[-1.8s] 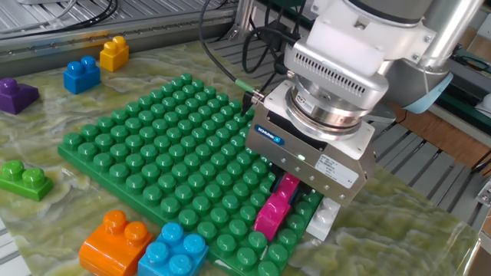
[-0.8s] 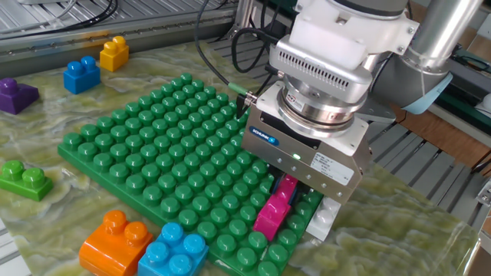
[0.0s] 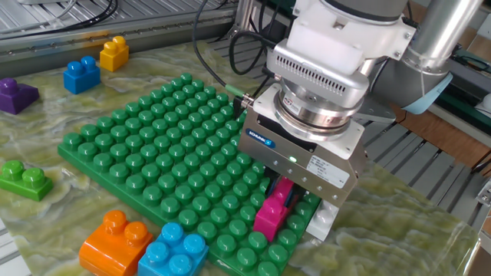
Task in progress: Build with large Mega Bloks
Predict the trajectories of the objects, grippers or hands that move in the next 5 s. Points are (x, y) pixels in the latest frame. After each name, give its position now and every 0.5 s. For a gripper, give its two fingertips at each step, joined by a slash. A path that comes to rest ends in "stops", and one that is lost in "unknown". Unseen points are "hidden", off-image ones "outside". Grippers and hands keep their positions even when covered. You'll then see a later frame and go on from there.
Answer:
gripper: (278, 200)/(274, 197) (281, 203)/(276, 200) (285, 208)/(271, 200) (284, 207)/(270, 199) (282, 207)/(268, 199) (296, 206)/(256, 188) (303, 196)/(270, 192) (327, 202)/(294, 205) (309, 201)/(296, 206) (299, 182)/(283, 197) (283, 182)/(268, 198)

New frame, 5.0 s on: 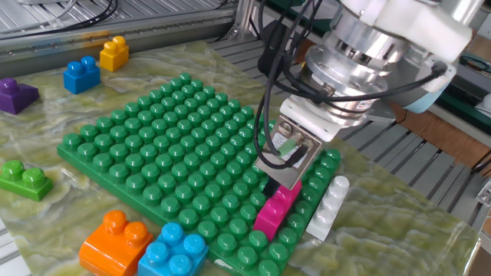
long pink block: (278, 207) (278, 207) (278, 207) (278, 207) (278, 207) (278, 207) (282, 204) (288, 200) stops
gripper: (282, 182)/(267, 197) (284, 181)/(267, 202) (288, 177)/(269, 202) (292, 178)/(274, 204) (288, 181)/(273, 202) (286, 186)/(274, 203) (290, 183)/(274, 206) (296, 171)/(280, 200) (299, 163)/(290, 182) (300, 165)/(292, 185) (301, 173)/(295, 194)

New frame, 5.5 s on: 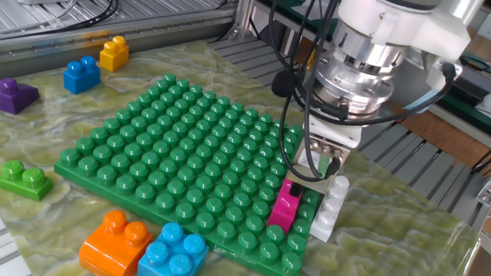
gripper: (301, 176)/(295, 196) (298, 175)/(293, 196) (295, 177)/(290, 197) (294, 179)/(288, 199) (292, 180)/(286, 201) (292, 180)/(286, 200) (298, 168)/(291, 188) (330, 151)/(316, 166) (372, 157)/(346, 166) (377, 184)/(360, 182) (376, 206)/(371, 204)

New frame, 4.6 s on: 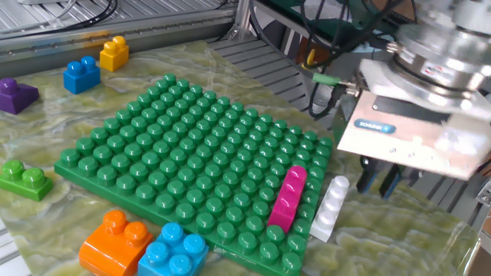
gripper: (378, 190)/(361, 187) (378, 211)/(372, 209) (393, 229)/(387, 226) (379, 220)/(373, 217) (368, 201)/(353, 194) (361, 200)/(333, 187) (354, 208)/(327, 195) (343, 207)/(330, 201) (346, 211)/(320, 198) stops

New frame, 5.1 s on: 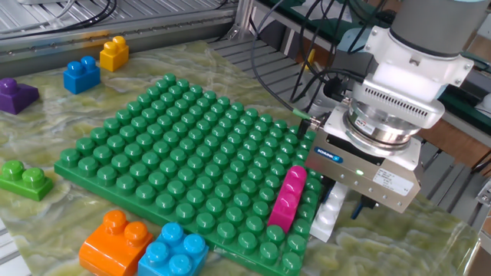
long white block: (331, 209) (331, 210) (332, 210) (332, 210) (336, 211) (342, 213) (340, 213) stops
gripper: (349, 214)/(322, 201) (349, 216)/(323, 203) (349, 216)/(323, 203) (346, 217)/(320, 204) (352, 218)/(325, 205) (360, 218)/(333, 206) (346, 212)/(333, 206) (349, 212)/(328, 202) (358, 216)/(320, 199) (351, 212)/(326, 200) (351, 210)/(326, 199)

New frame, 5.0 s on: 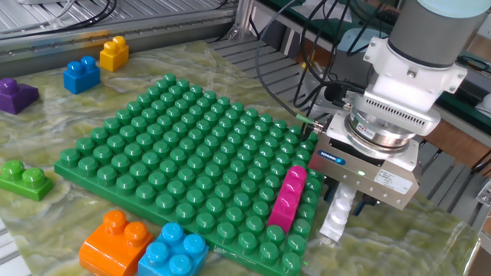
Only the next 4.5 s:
long white block: (339, 210) (340, 210) (344, 207) (356, 198) (367, 182) (359, 157) (332, 137) (300, 133) (282, 137) (278, 143)
gripper: (351, 210)/(326, 199) (344, 208)/(331, 202) (343, 206)/(339, 204) (354, 199)/(350, 197) (367, 183)/(362, 181) (363, 155)/(358, 153) (336, 136)/(331, 134) (301, 130)/(296, 128) (279, 135)/(275, 134) (274, 143)/(270, 141)

